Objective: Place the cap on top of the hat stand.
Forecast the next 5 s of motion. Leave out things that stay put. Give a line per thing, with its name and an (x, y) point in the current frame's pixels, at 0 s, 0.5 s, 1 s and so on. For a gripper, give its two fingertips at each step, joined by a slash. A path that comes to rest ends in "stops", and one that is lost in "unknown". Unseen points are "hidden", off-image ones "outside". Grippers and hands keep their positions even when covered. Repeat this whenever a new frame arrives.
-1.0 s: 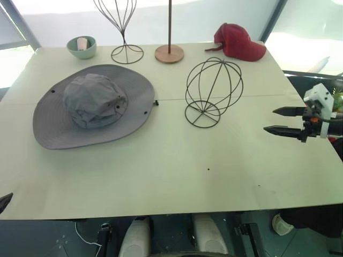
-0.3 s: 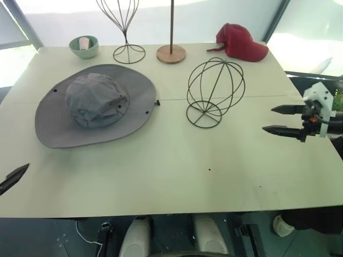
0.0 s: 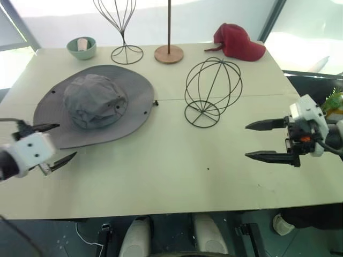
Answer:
gray wide-brimmed hat: (95, 105) (98, 102) (102, 96) (163, 31) (256, 51) (229, 86) (225, 98) (221, 100) (218, 99) (215, 98) (214, 98)
left gripper: (60, 125)/(77, 152) (88, 122)/(102, 139) (96, 124)/(99, 127) (136, 54)/(137, 56) (210, 34)/(210, 36) (190, 87)/(189, 89) (186, 109)/(185, 111) (186, 110)/(183, 120) (178, 99)/(174, 122) (136, 94)/(140, 117) (98, 95)/(110, 116)
right gripper: (245, 127)/(244, 155) (239, 122)/(236, 152) (241, 115)/(237, 143) (267, 95)/(258, 122) (297, 98)/(282, 122) (314, 109)/(296, 130) (321, 116)/(302, 135) (323, 114)/(302, 133) (319, 109)/(298, 129) (314, 109)/(296, 129) (312, 111)/(296, 131)

